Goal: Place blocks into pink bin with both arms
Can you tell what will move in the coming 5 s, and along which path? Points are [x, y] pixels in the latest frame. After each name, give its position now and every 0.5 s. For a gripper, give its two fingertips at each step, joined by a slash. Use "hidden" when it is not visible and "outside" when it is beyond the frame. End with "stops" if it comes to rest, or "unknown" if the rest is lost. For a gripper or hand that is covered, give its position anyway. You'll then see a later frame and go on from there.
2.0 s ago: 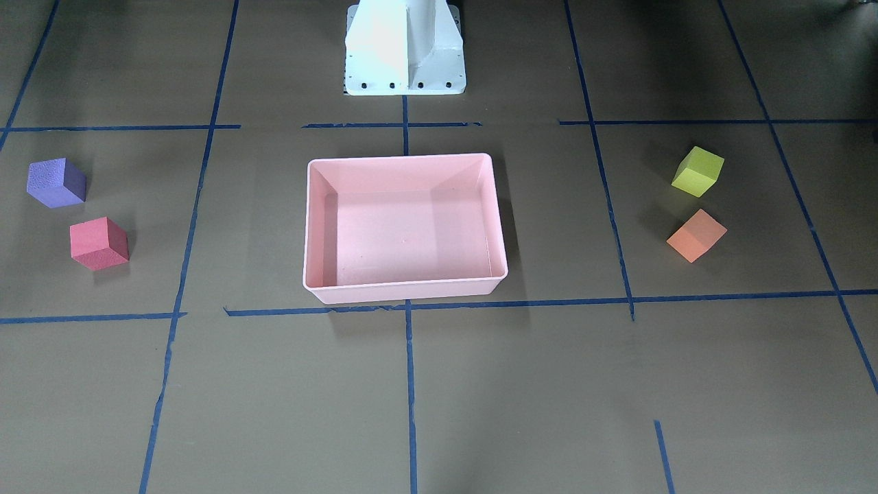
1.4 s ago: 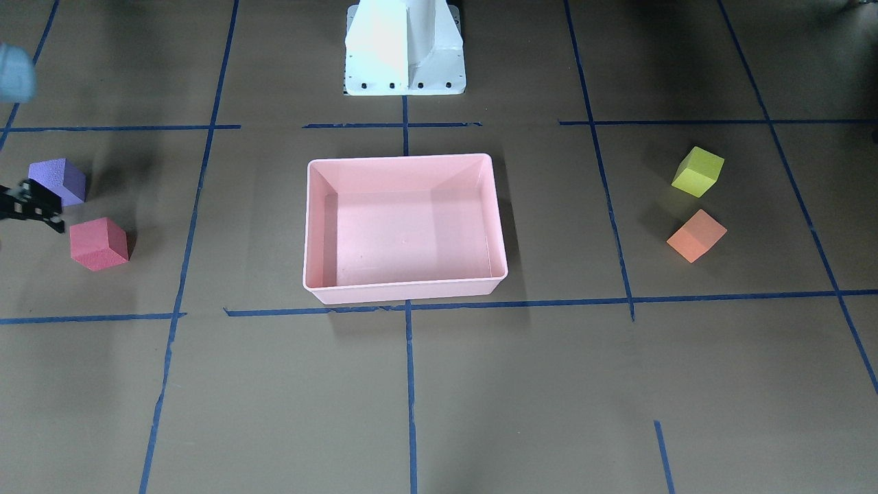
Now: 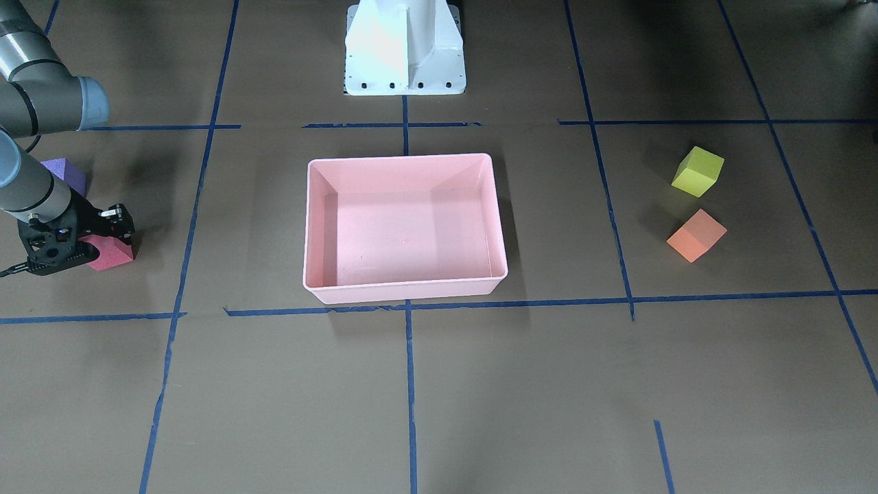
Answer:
red block: [106, 246] [196, 228] [285, 210] [375, 192] [376, 224] [375, 239] stops
orange block: [697, 235] [697, 235] [697, 235] [697, 235] [697, 235] [696, 234] [695, 234] [694, 233] [667, 235] [637, 236] [600, 235]
robot's left gripper: outside/[875, 140] outside outside/[877, 160] [852, 194]/[799, 179] [783, 212]/[734, 193] [735, 233]/[689, 210] [725, 243]/[682, 220] [713, 241]/[671, 218] [696, 239]/[668, 223] [673, 244]/[647, 232] [604, 233]/[573, 226]
robot's right gripper: [127, 241]/[91, 251] [180, 247]/[145, 255] [306, 231]/[270, 233] [399, 193]/[364, 190] [408, 186]/[354, 184] [378, 182]/[323, 182] [367, 179]/[312, 179] [361, 181]/[306, 181] [354, 185]/[298, 187] [301, 200]/[242, 207] [182, 190]/[118, 205]

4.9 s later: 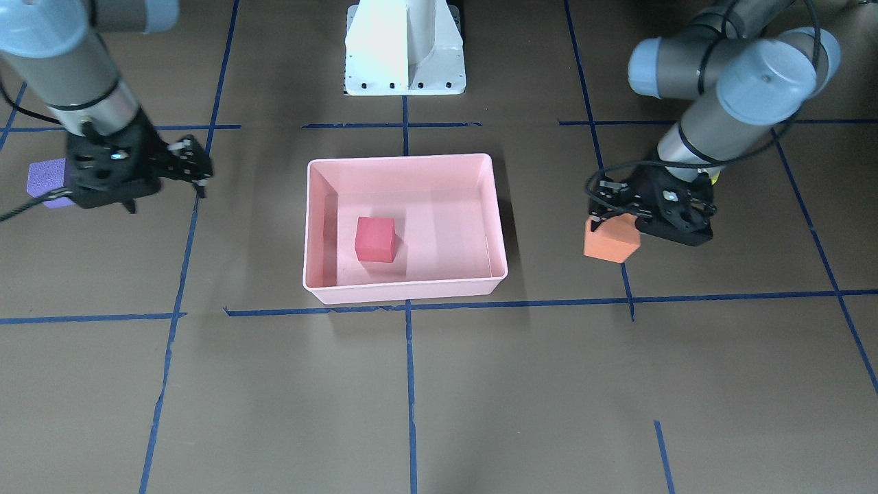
purple block: [56, 182] [56, 182] [56, 182] [56, 182] [56, 183] [56, 185] [106, 182] [192, 175] [279, 169] [323, 172] [330, 184]
orange block: [612, 237] [539, 221] [466, 205] [466, 221] stops
robot's left gripper: [622, 239]/[592, 230] [507, 206]/[473, 202] [487, 194]/[434, 188] [485, 191]/[431, 184] [483, 188]/[429, 181] [485, 188]/[431, 181] [501, 187]/[448, 179] [575, 198]/[523, 183] [674, 211]/[623, 188] [703, 209]/[652, 186] [746, 201]/[695, 179]
robot's right gripper: [203, 194]/[140, 208] [103, 170]/[39, 188] [55, 162]/outside [56, 175]/[3, 188] [69, 176]/[17, 188] [72, 181]/[34, 189] [95, 182]/[63, 191] [188, 197]/[153, 202] [313, 171]/[277, 171] [355, 158]/[305, 157] [333, 160]/[277, 159]

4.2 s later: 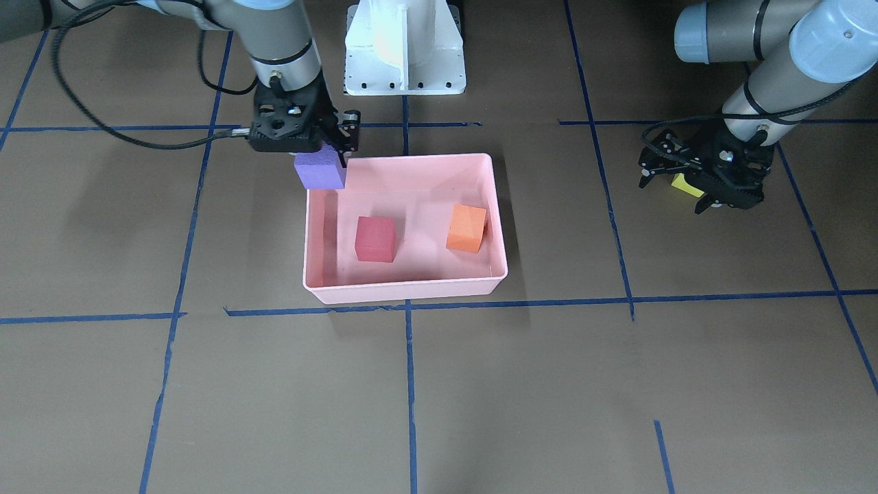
purple block: [320, 166] [326, 178] [333, 189] [340, 201] stops
yellow block: [697, 172] [697, 172] [697, 172] [697, 172] [696, 171] [696, 170] [688, 175] [674, 184] [660, 192] [561, 188] [480, 198]
robot's left gripper: [693, 211]/[642, 187] [720, 208]/[669, 185] [760, 194]/[711, 173] [765, 188]/[718, 172] [727, 178]/[685, 162] [713, 174]/[673, 158] [703, 174]/[667, 159] [689, 172]/[665, 161] [673, 192]/[645, 182] [589, 191]/[556, 185] [462, 178]/[429, 176]
robot's right gripper: [343, 164]/[307, 163] [352, 156]/[298, 155] [310, 164]/[251, 166] [285, 167]/[225, 171] [280, 168]/[219, 171] [275, 167]/[215, 170] [271, 167]/[211, 170] [238, 174]/[175, 182] [137, 184]/[69, 198] outside outside

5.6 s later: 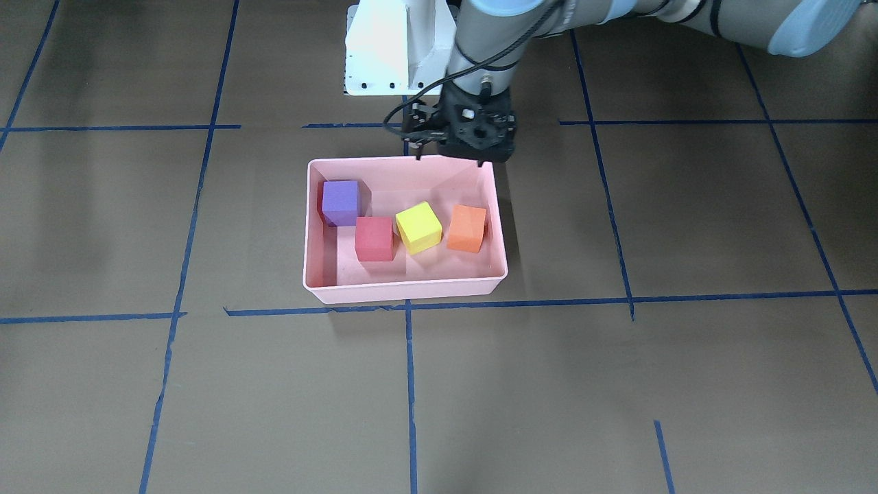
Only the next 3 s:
robot's left gripper: [478, 167]/[422, 161] [622, 195]/[566, 181] [832, 201]/[771, 182] outside/[864, 147] outside/[873, 141] stops

